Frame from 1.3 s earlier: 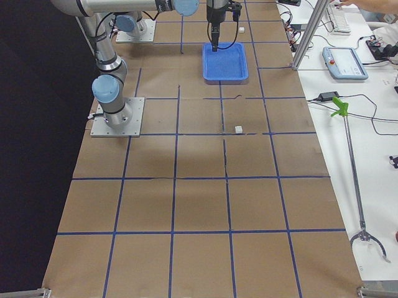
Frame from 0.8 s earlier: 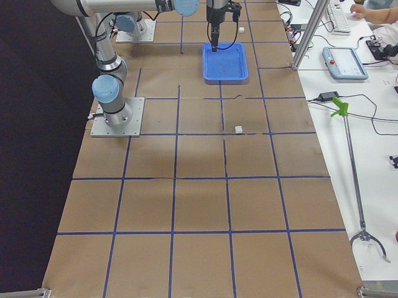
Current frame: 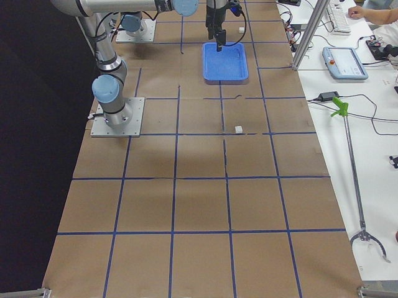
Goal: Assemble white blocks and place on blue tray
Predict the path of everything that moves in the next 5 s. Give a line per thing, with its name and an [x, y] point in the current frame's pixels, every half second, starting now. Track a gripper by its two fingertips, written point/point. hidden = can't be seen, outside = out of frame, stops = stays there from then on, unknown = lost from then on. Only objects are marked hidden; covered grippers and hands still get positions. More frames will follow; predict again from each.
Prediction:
white block: [241, 30] hidden hidden hidden [241, 30] [237, 33] [234, 37] [228, 46] [220, 59] stops
robot's left gripper: outside/[224, 3] [234, 9]/[235, 16] [240, 22]/[241, 29] [240, 26]/[242, 32] [240, 29]/[241, 34] [241, 29]/[241, 32] [235, 32]/[236, 35] [223, 51]/[223, 55] [219, 58]/[219, 62] stops
robot's right gripper: [211, 40]/[219, 52] [210, 49]/[227, 54] [214, 74]/[235, 74] [221, 94]/[241, 92] [228, 107]/[247, 106] [232, 120]/[249, 118] [231, 128]/[248, 126] [230, 130]/[246, 128] [230, 130]/[245, 128] [235, 129]/[241, 128] [237, 126]/[244, 125]

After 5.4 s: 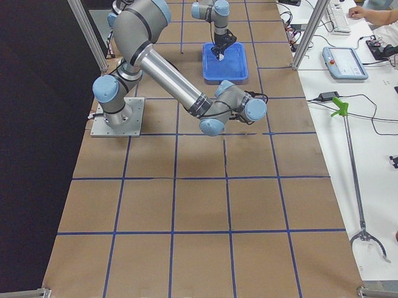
robot's left gripper: [222, 56]/[218, 59] [222, 58]/[217, 60] [222, 60]/[216, 61] [225, 57]/[213, 58] [223, 41]/[209, 42] [215, 16]/[202, 17] outside/[197, 1] outside outside stops
robot's right gripper: [236, 117]/[243, 116] [228, 102]/[235, 102] [223, 91]/[229, 91] [221, 85]/[228, 86] [219, 80]/[225, 80] [217, 70]/[223, 70] [216, 65]/[222, 65] stops

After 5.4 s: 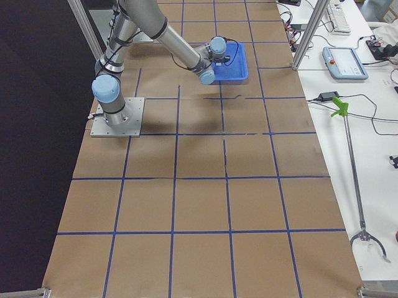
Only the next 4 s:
robot's right gripper: [216, 62]/[221, 62] [216, 62]/[221, 62] [216, 62]/[221, 62] [216, 62]/[222, 62] [216, 61]/[223, 62] [221, 58]/[235, 60] [223, 59]/[237, 65] [219, 62]/[229, 72] [214, 49]/[216, 61]

